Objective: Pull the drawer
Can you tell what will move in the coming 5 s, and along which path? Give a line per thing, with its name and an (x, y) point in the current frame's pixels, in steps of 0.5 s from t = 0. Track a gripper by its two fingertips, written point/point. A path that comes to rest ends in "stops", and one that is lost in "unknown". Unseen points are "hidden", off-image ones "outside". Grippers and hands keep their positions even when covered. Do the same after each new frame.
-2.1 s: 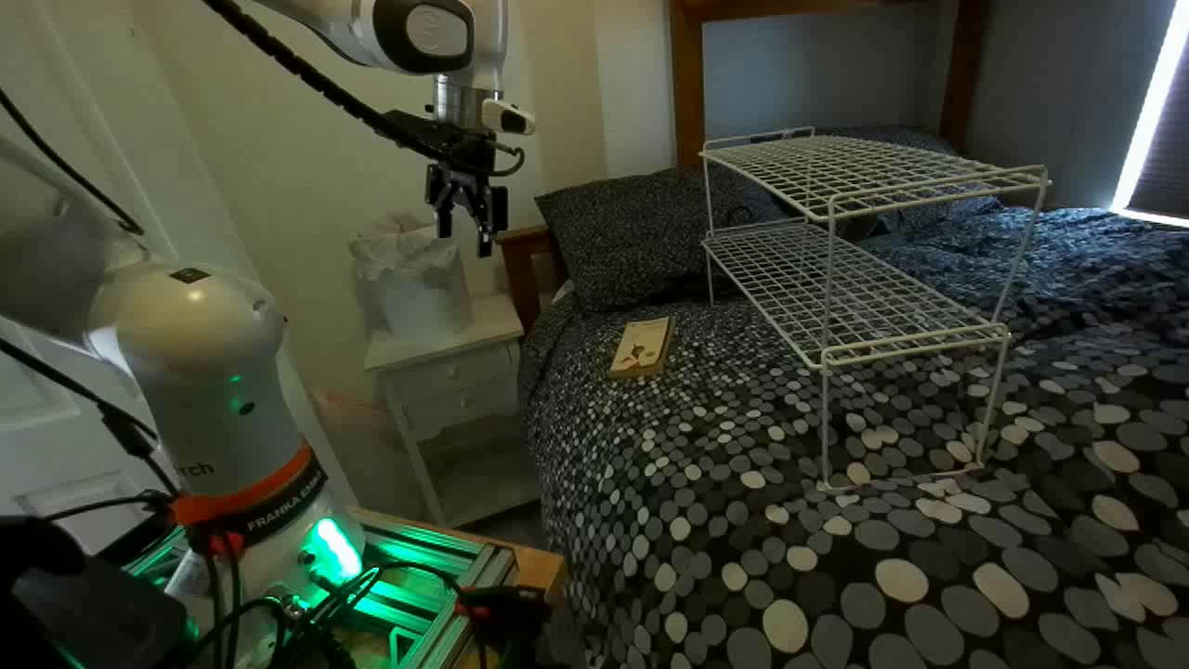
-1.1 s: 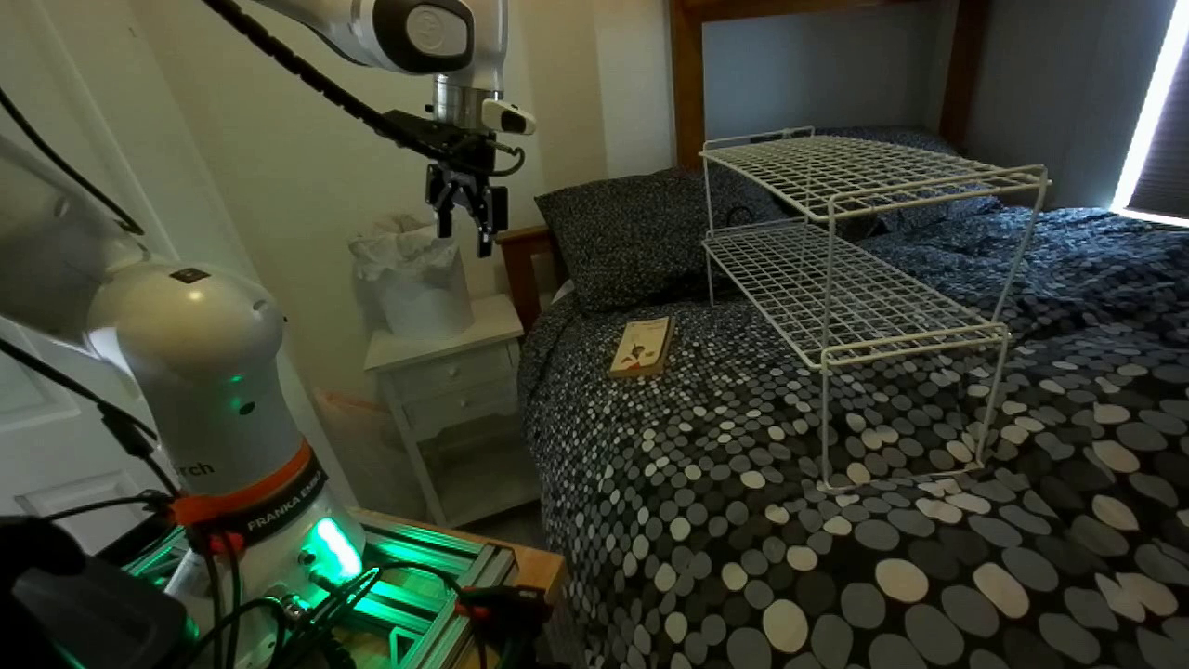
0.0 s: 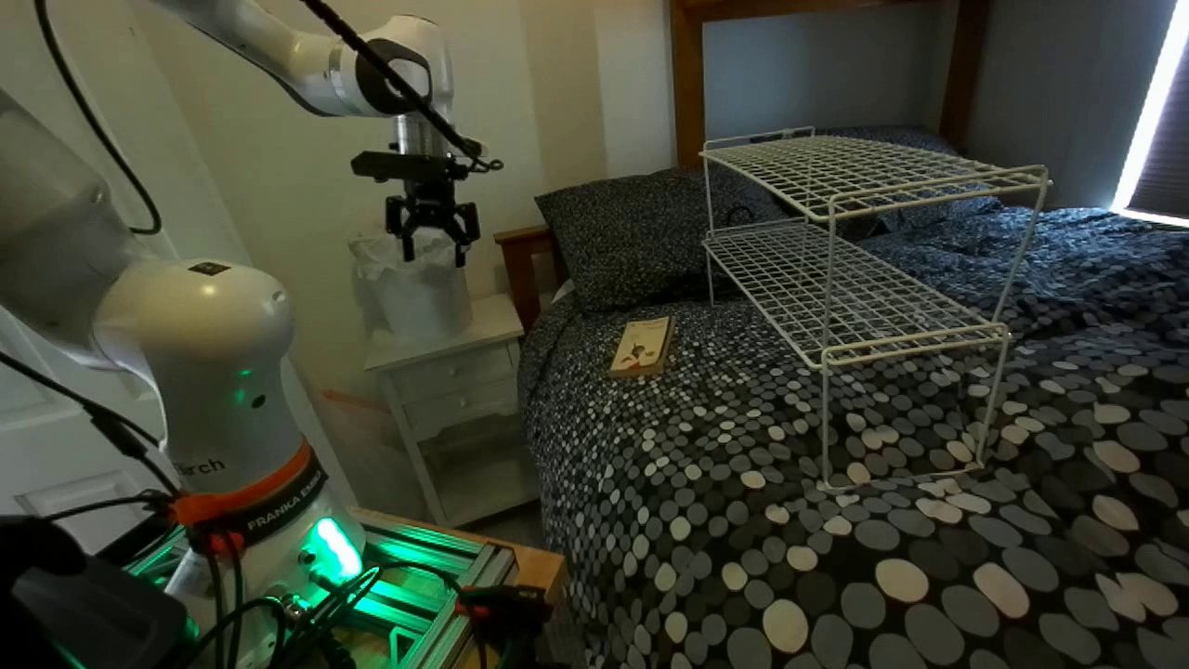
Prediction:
gripper: (461, 267)/(414, 262) (439, 297)/(391, 303) (445, 324)/(403, 336) (464, 339)/(426, 353) (468, 339)/(431, 352) (466, 340)/(428, 353) (457, 360)/(420, 370) (463, 365)/(428, 376) stops

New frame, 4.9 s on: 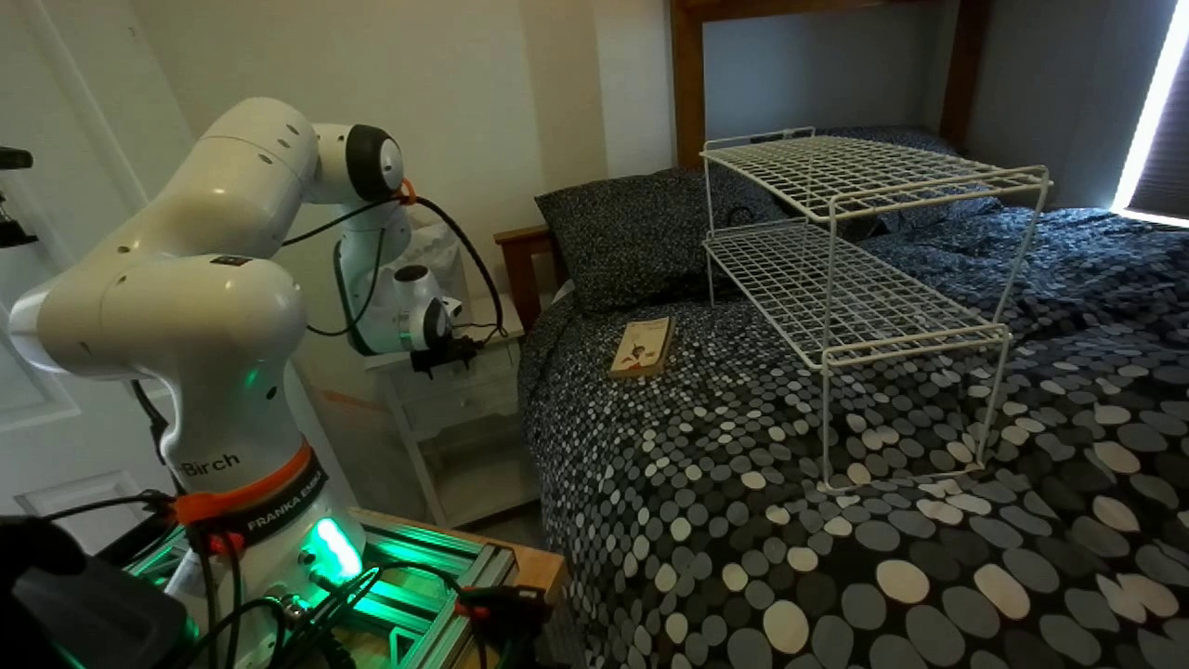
white wooden drawer: (446, 351) (446, 351) (446, 351) (446, 354) (448, 361) (449, 370) (449, 379) stops
gripper: (465, 366)/(432, 376) (465, 372)/(439, 379) (459, 376)/(451, 379) (459, 377)/(451, 380) (460, 386)/(452, 389) (461, 406)/(452, 408) (461, 412)/(453, 415) (463, 414)/(453, 417) (467, 410)/(436, 418) (451, 384)/(412, 387) (464, 332)/(425, 333)

